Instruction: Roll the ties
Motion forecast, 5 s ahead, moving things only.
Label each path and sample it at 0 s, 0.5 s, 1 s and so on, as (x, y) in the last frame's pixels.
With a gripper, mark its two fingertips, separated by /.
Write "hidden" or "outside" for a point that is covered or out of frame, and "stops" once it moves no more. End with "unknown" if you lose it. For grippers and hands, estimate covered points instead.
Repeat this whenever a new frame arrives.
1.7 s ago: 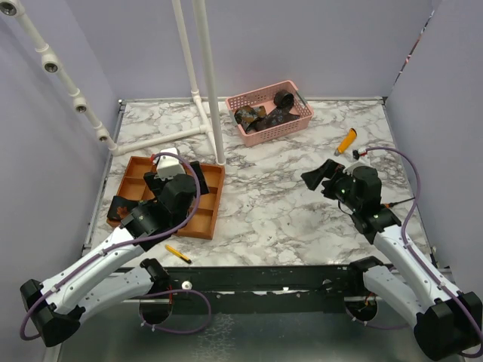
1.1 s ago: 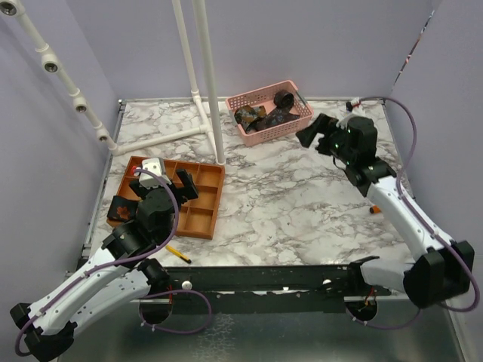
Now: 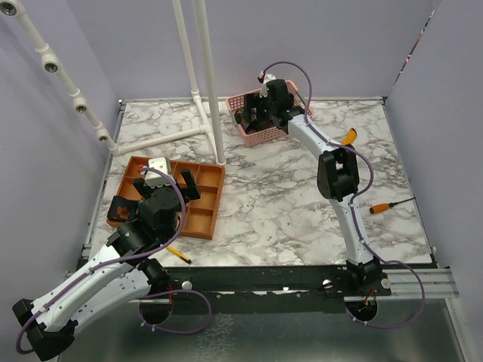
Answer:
brown and grey floral tie: (249, 117) (248, 116) (249, 113) (271, 100) (327, 100) (361, 148) (318, 179) (292, 189) (291, 187) (291, 187) (286, 189)
robot's left gripper: (161, 180)/(191, 175) (161, 180)/(191, 175) (160, 180)/(190, 174) (158, 180)/(188, 174) (156, 179)/(185, 173) (157, 179)/(186, 173) (160, 179)/(190, 174) (160, 179)/(189, 174) (172, 180)/(201, 178) (188, 183)/(216, 186) (202, 187)/(226, 193)
robot's right gripper: (242, 117)/(262, 113) (241, 129)/(254, 127) (247, 121)/(247, 121) (262, 87)/(262, 87) (339, 68)/(339, 68) (350, 103)/(350, 103) (306, 149)/(306, 149) (269, 163)/(295, 157) (318, 201)/(340, 213) (347, 180)/(361, 195) (321, 201)/(331, 211)

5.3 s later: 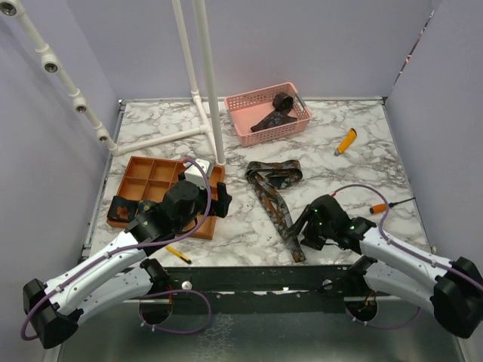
brown and grey floral tie: (275, 192) (276, 192) (283, 194) (305, 195) (305, 195) (304, 194) (300, 183) (293, 177) stops
robot's left gripper: (207, 189)/(230, 196) (212, 193)/(235, 198) (226, 210)/(249, 217) (233, 215)/(256, 223) (263, 242)/(286, 258) (270, 244)/(288, 256) (259, 233)/(261, 234) (222, 198)/(227, 199) (215, 182)/(241, 184) (236, 187)/(256, 190) (242, 196)/(245, 197)
robot's right gripper: (288, 229)/(302, 240) (275, 158)/(296, 164) (305, 170)/(318, 175) (334, 171)/(347, 180) (308, 194)/(322, 200) (306, 203)/(320, 208) (306, 201)/(321, 206) (307, 200)/(325, 207) (313, 194)/(333, 202) (315, 185)/(331, 192) (323, 193)/(341, 206)

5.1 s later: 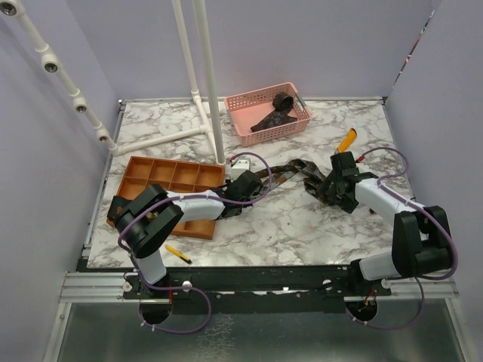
brown and grey floral tie: (294, 176) (294, 177) (305, 186) (313, 193) (313, 193) (316, 192) (320, 190) (318, 190) (317, 197) (317, 210) (317, 216)
robot's left gripper: (242, 196)/(245, 196) (244, 198)/(244, 198) (252, 210)/(252, 210) (246, 218)/(246, 218) (239, 219)/(239, 219) (235, 221)/(235, 221) (238, 229)/(238, 229) (243, 231)/(243, 231) (239, 233)/(239, 233) (238, 230)/(238, 230) (231, 212)/(231, 212)
robot's right gripper: (324, 194)/(342, 208) (339, 195)/(339, 195) (355, 184)/(356, 184) (380, 170)/(404, 184) (325, 201)/(337, 205) (360, 198)/(369, 204) (328, 161)/(341, 168) (266, 184)/(281, 183) (288, 197)/(303, 198) (298, 206)/(314, 209) (273, 221)/(287, 216)

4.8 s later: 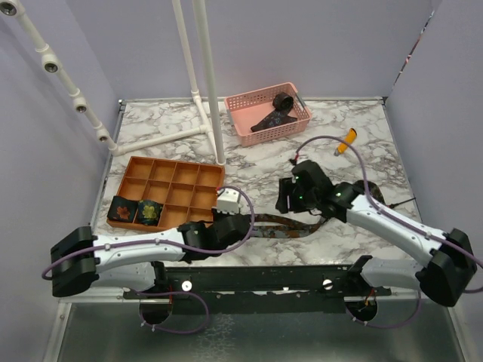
brown and grey floral tie: (317, 216) (315, 216) (311, 216) (310, 215) (310, 214) (312, 210) (314, 200) (316, 190) (318, 184) (321, 182) (325, 179)
robot's left gripper: (236, 220)/(236, 220) (224, 214)/(224, 214) (222, 215)/(222, 215) (219, 215)/(220, 215) (220, 217)/(220, 217) (222, 221)/(222, 221) (245, 228)/(245, 228) (247, 227)/(247, 227) (249, 230)/(249, 230) (265, 223)/(265, 223) (268, 210)/(268, 210)
robot's right gripper: (277, 206)/(292, 204) (279, 223)/(293, 218) (282, 218)/(285, 217) (283, 211)/(283, 211) (282, 233)/(282, 233) (274, 224)/(290, 220) (334, 194)/(341, 199) (328, 174)/(334, 178) (324, 158)/(338, 167) (344, 162)/(357, 172) (339, 189)/(347, 196)

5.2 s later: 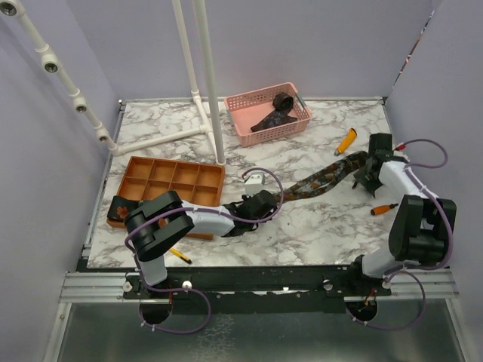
brown and grey floral tie: (326, 178) (327, 178) (329, 176) (331, 174) (328, 175) (328, 175) (326, 175) (325, 180) (326, 189) (331, 203) (334, 202)
robot's left gripper: (265, 209)/(265, 209) (255, 207)/(255, 207) (250, 209)/(250, 209) (244, 212)/(244, 212) (242, 209)/(242, 209) (244, 205)/(244, 205) (244, 202)/(244, 202) (242, 204)/(242, 204) (241, 205)/(241, 205) (224, 202)/(234, 202) (239, 190)/(257, 193)
robot's right gripper: (360, 182)/(366, 189) (368, 149)/(376, 159) (384, 174)/(388, 179) (381, 143)/(389, 154) (339, 166)/(344, 170) (360, 165)/(362, 167) (377, 155)/(382, 159) (329, 154)/(335, 159) (356, 180)/(358, 187) (353, 179)/(359, 189) (306, 191)/(316, 194)

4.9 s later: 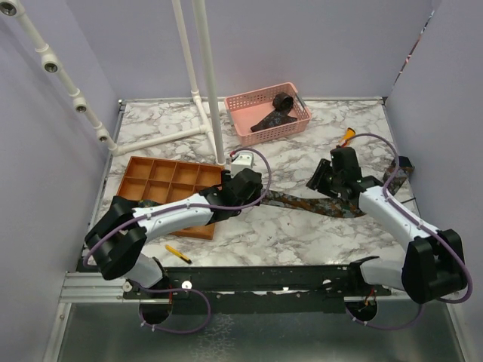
brown and grey floral tie: (334, 202) (333, 201) (331, 198) (329, 194) (331, 186) (331, 186) (331, 187) (331, 196) stops
robot's left gripper: (236, 189)/(255, 191) (239, 196)/(239, 196) (232, 210)/(232, 210) (232, 216)/(232, 216) (228, 220)/(228, 220) (227, 220)/(227, 220) (226, 221)/(226, 221) (230, 219)/(230, 219) stops
robot's right gripper: (309, 184)/(319, 189) (304, 203)/(314, 206) (312, 207)/(323, 211) (320, 200)/(326, 203) (330, 181)/(340, 188) (366, 170)/(369, 174) (376, 168)/(379, 171) (396, 184)/(397, 187) (380, 165)/(385, 174) (320, 176)/(327, 180) (310, 201)/(316, 204)

